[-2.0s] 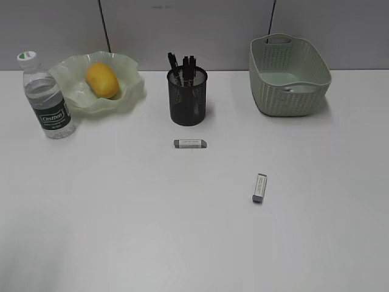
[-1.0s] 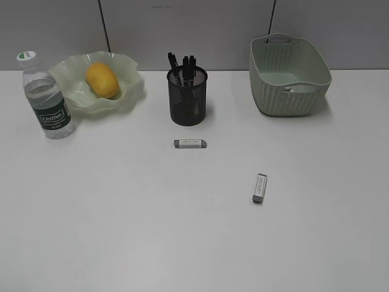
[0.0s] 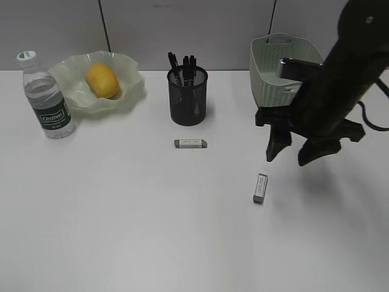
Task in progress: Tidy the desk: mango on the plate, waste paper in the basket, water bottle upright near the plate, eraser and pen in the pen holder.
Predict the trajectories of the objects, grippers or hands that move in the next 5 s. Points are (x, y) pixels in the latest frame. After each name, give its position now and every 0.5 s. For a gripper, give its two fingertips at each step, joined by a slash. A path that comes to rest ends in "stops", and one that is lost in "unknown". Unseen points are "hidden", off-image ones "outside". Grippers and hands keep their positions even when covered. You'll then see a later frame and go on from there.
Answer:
grey eraser with white label: (260, 188) (260, 188) (260, 188) (254, 171) (233, 104) (209, 50) (193, 66) (191, 95) (193, 106) stops
robot's right gripper: (272, 155)/(301, 160) (251, 165)/(278, 170) (251, 178)/(274, 184) (256, 179)/(266, 181) (228, 93)/(237, 95) (208, 14)/(217, 17) (184, 45)/(192, 47) (180, 54)/(197, 56) (202, 73)/(223, 71) (246, 92)/(267, 85) (319, 109)/(347, 102)

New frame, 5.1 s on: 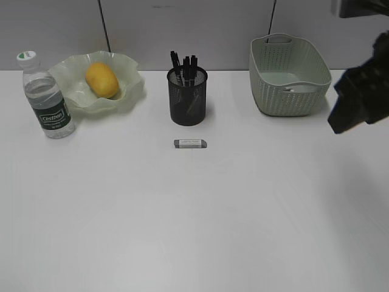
robot's left gripper: outside outside outside outside outside (89, 87)/(113, 99) (160, 105)/(175, 120) (181, 125)/(192, 141) (185, 130)/(196, 146) (186, 135)/(194, 147) (192, 142)/(195, 148)
robot's right gripper: (333, 120)/(363, 113) outside outside stops

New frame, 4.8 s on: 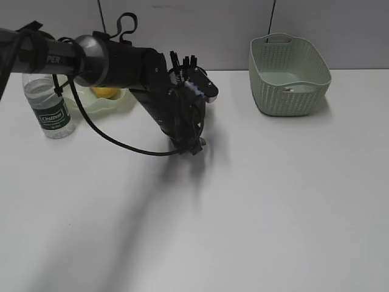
grey eraser with white label: (190, 144) (193, 130) (198, 61) (192, 62) hidden hidden hidden hidden hidden hidden hidden
robot's left gripper: (190, 139)/(195, 147) (193, 136)/(197, 141) (196, 61)/(201, 66) (187, 55)/(193, 59) (184, 57)/(199, 64) (171, 63)/(188, 69) (83, 56)/(106, 64) outside outside stops

